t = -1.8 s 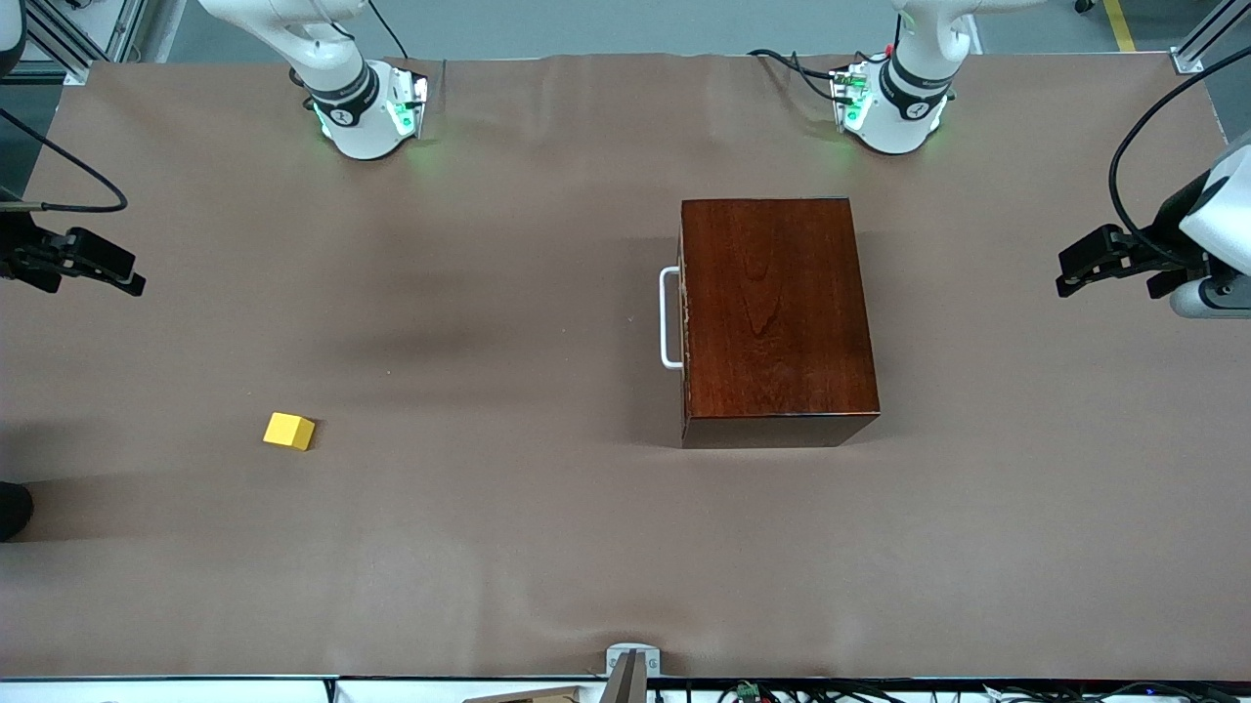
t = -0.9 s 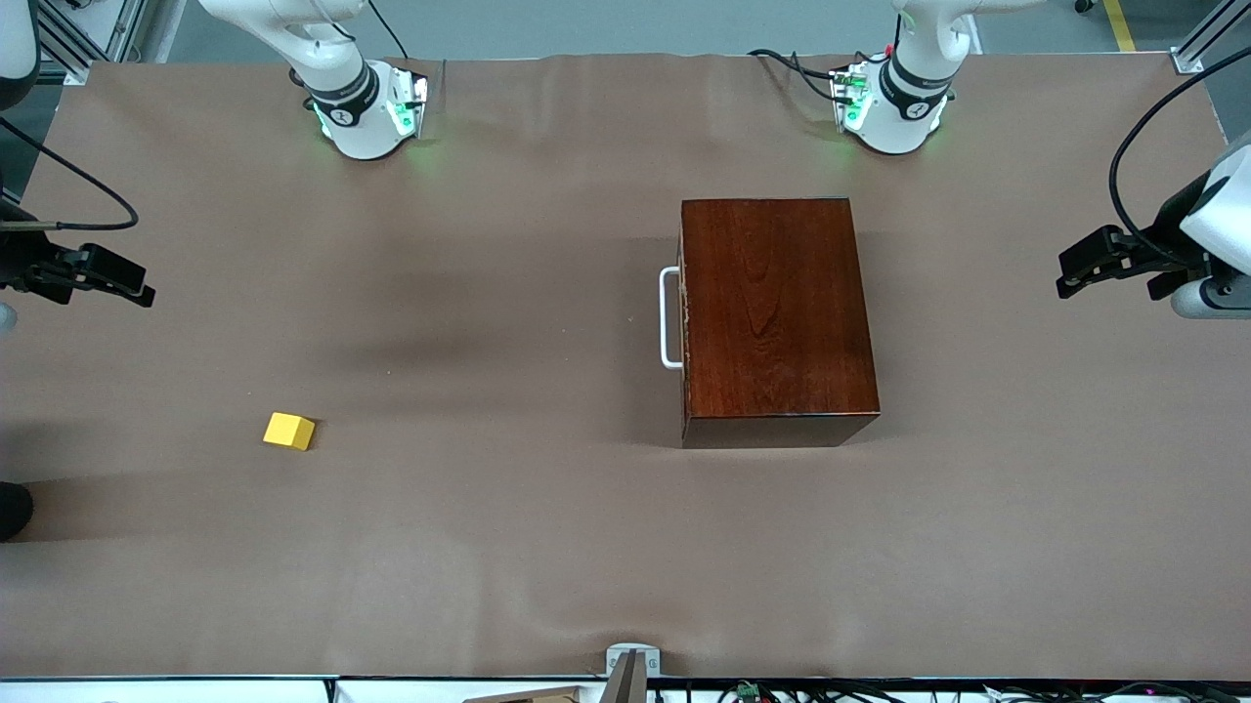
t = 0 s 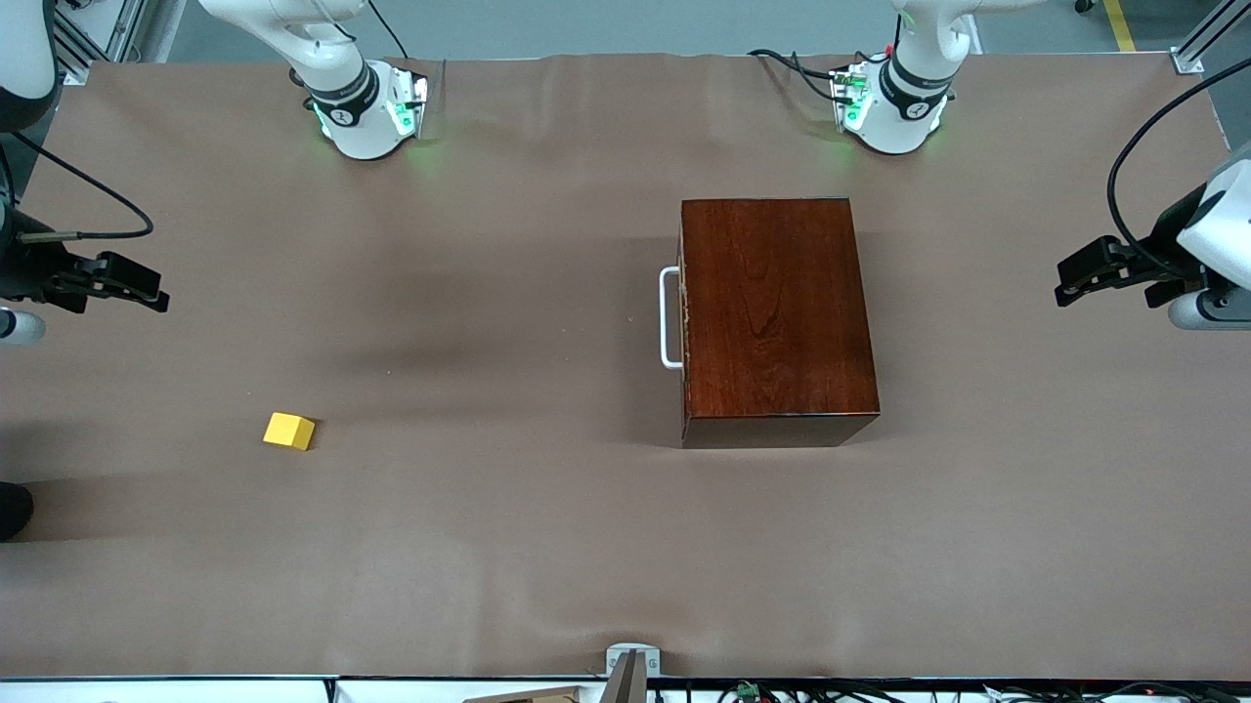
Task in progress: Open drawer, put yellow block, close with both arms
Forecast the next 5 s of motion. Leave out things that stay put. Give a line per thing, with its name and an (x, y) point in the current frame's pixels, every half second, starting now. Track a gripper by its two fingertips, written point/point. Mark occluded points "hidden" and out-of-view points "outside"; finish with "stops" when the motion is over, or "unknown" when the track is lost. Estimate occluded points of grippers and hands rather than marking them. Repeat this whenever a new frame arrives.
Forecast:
robot's left gripper: (1063, 299)/(1147, 300) (989, 296)/(1071, 293) (740, 267)/(817, 262) (596, 242)/(665, 236) (603, 277)/(666, 271) (611, 296)/(669, 293) (615, 311)/(671, 308) (615, 318)/(670, 316) (611, 325)/(665, 323) (607, 327)/(661, 326) (595, 328)/(650, 327)
robot's right gripper: (88, 306)/(164, 304) (88, 306)/(164, 304) (120, 321)/(193, 317) (99, 312)/(171, 317) (158, 338)/(227, 341) (181, 375)/(245, 380) (186, 410)/(246, 414) (210, 419)/(268, 422) (232, 433)/(286, 437) (244, 431)/(295, 437) (253, 426)/(302, 435)

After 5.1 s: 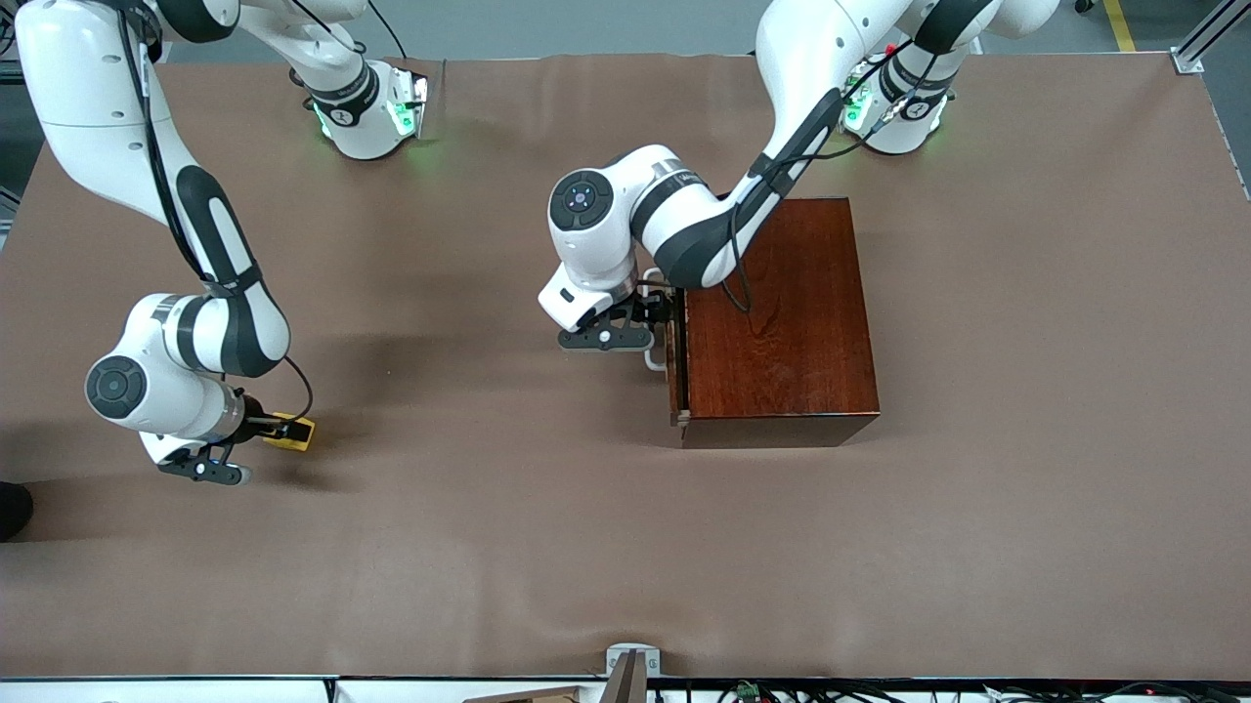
yellow block: (289, 432) (287, 434) (286, 434) (282, 434) (267, 436) (245, 438) (222, 440) (219, 444) (261, 437) (348, 409) (447, 374)
wooden drawer with white handle: (756, 320) (723, 320) (714, 320) (706, 320) (696, 320) (683, 320) (671, 320) stops
robot's left gripper: (592, 328)/(647, 327) (560, 324)/(615, 325) (554, 322)/(609, 323) (545, 318)/(600, 319) (534, 317)/(589, 318) (518, 313)/(573, 317) (510, 312)/(566, 315) (492, 305)/(550, 306) (563, 292)/(627, 282) (754, 281)/(831, 279) (940, 267)/(1021, 259)
robot's right gripper: (253, 425)/(302, 434) (262, 422)/(306, 430) (275, 423)/(303, 429) (272, 426)/(301, 428) (257, 430)/(287, 427) (229, 429)/(260, 420) (199, 442)/(227, 420) (193, 457)/(213, 425) (230, 458)/(239, 421) (318, 437)/(318, 399) (443, 395)/(441, 358)

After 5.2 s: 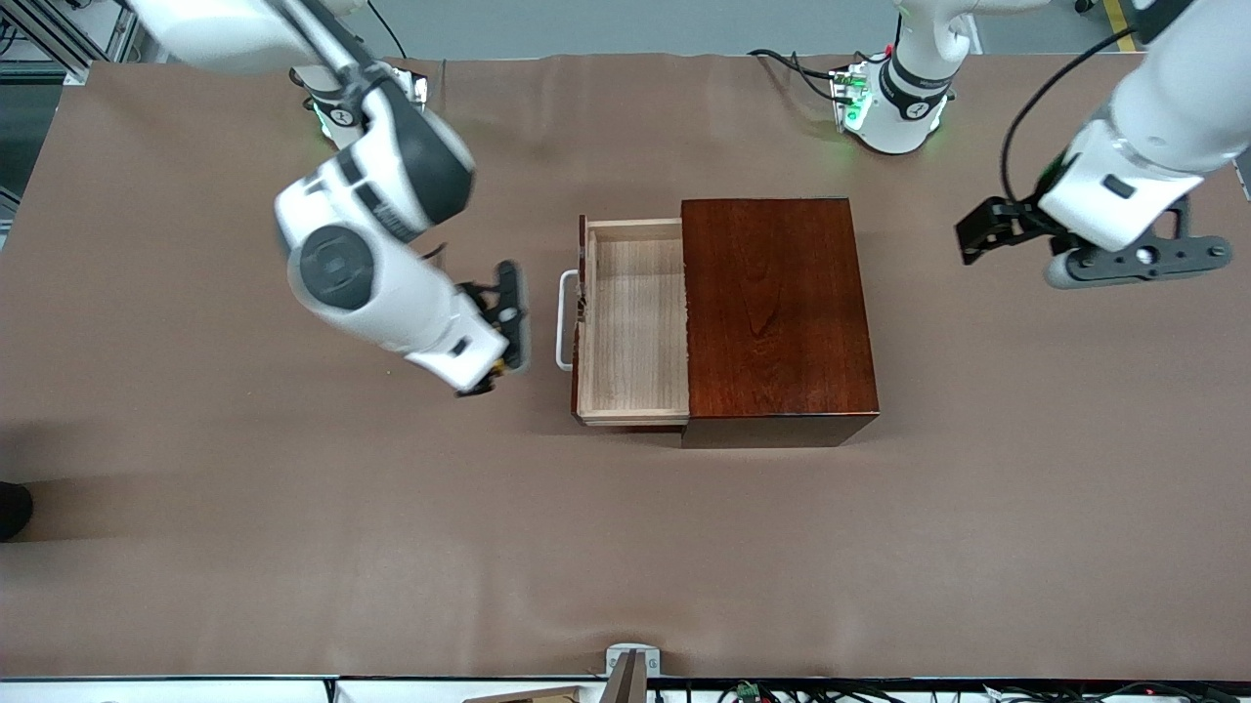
yellow block: (497, 355) (585, 314) (612, 309) (626, 312) (633, 315) stops
robot's left gripper: (972, 258)/(1054, 252) (1038, 271)/(1121, 273) (1037, 275)/(1120, 276) (1036, 276)/(1119, 277) (1036, 277)/(1118, 278) (1035, 277)/(1118, 279) (1031, 279)/(1113, 281) (1029, 284)/(1112, 286) (1028, 289)/(1112, 291) (992, 302)/(1073, 309) (897, 298)/(974, 318)
robot's right gripper: (498, 370)/(496, 333) (574, 328)/(573, 293) (616, 316)/(615, 283) (617, 328)/(618, 296) (621, 331)/(623, 300) (636, 330)/(637, 300) (633, 343)/(637, 291) (615, 341)/(623, 289) (567, 351)/(586, 295) (492, 358)/(522, 300) (385, 380)/(430, 325)

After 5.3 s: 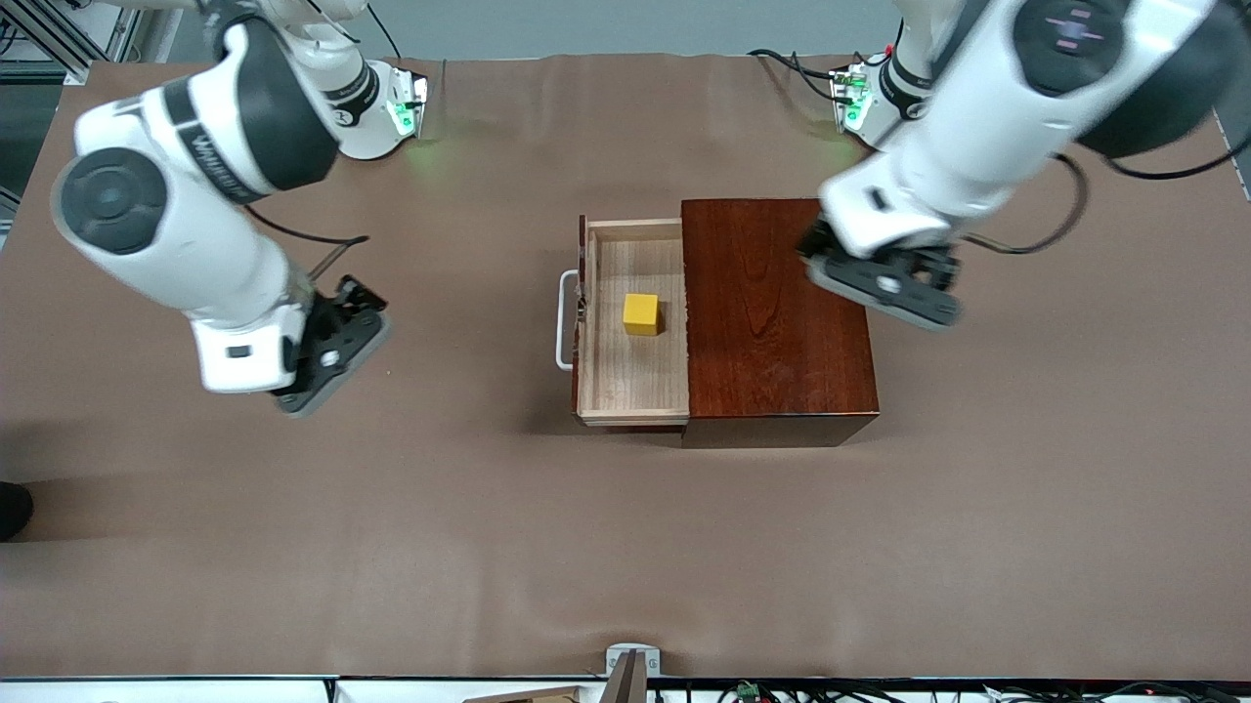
yellow block: (641, 314) (641, 314) (641, 314) (641, 314) (641, 314) (647, 314) (666, 314) (684, 314) hidden hidden hidden
wooden drawer with white handle: (665, 320) (665, 320) (665, 320) (665, 320) (665, 320) (671, 320) (693, 320) (713, 320) (735, 320) (755, 320) (763, 320)
robot's left gripper: (807, 274)/(880, 305) (612, 222)/(659, 270) (561, 244)/(578, 299) (558, 292)/(563, 344) (556, 299)/(557, 349) (565, 301)/(567, 351) (595, 298)/(597, 350) (615, 294)/(617, 346) (637, 294)/(639, 346) (668, 293)/(675, 344) (669, 294)/(677, 344)
robot's right gripper: (322, 386)/(375, 333) (242, 385)/(305, 336) (149, 352)/(226, 312) (82, 307)/(162, 290) (67, 268)/(146, 260) (74, 261)/(152, 255) (68, 255)/(144, 252) (53, 253)/(130, 252) (47, 250)/(123, 251) (61, 248)/(137, 249) (67, 251)/(144, 251)

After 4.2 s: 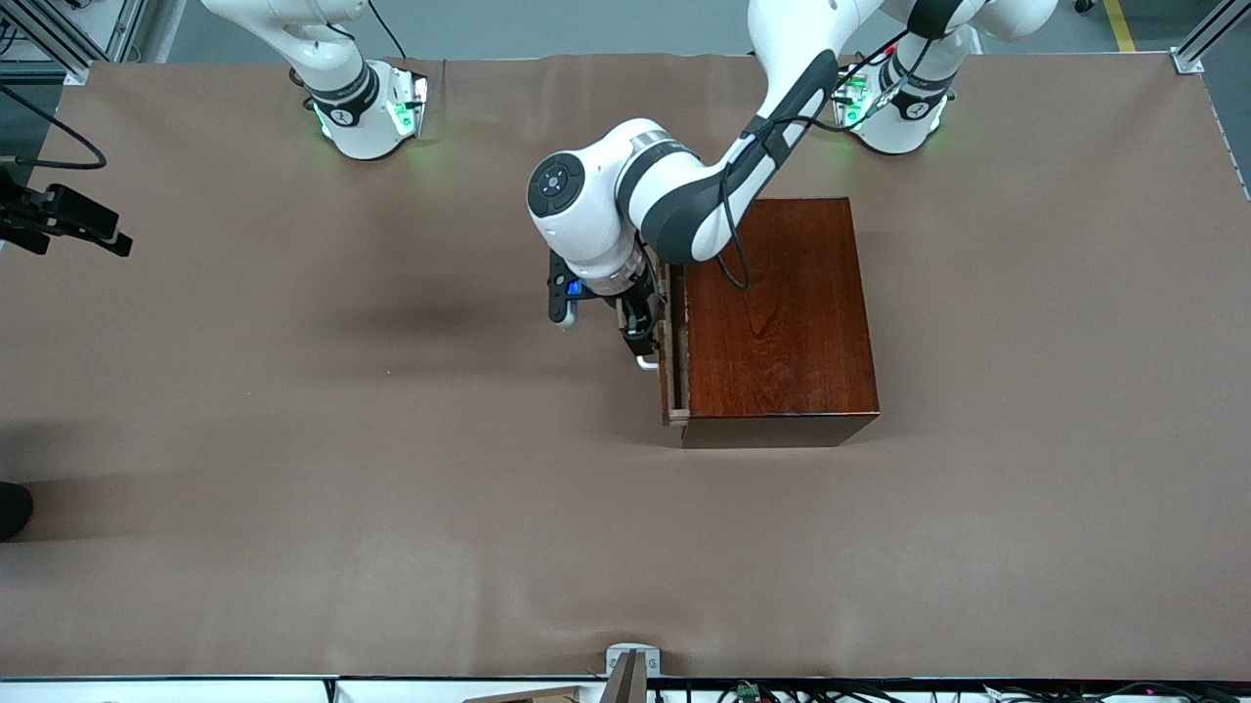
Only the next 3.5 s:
robot's left gripper: (651, 294)/(654, 345) (671, 293)/(679, 343) (634, 304)/(647, 352) (642, 317)/(698, 354) (870, 321)/(953, 333) (1037, 304)/(1119, 298) (1069, 285)/(1149, 275) (1066, 267)/(1148, 264)
robot's right gripper: (51, 248)/(127, 249) (67, 249)/(143, 250) (68, 252)/(144, 252) (82, 253)/(157, 253) (79, 252)/(154, 254) (74, 249)/(148, 253) stops

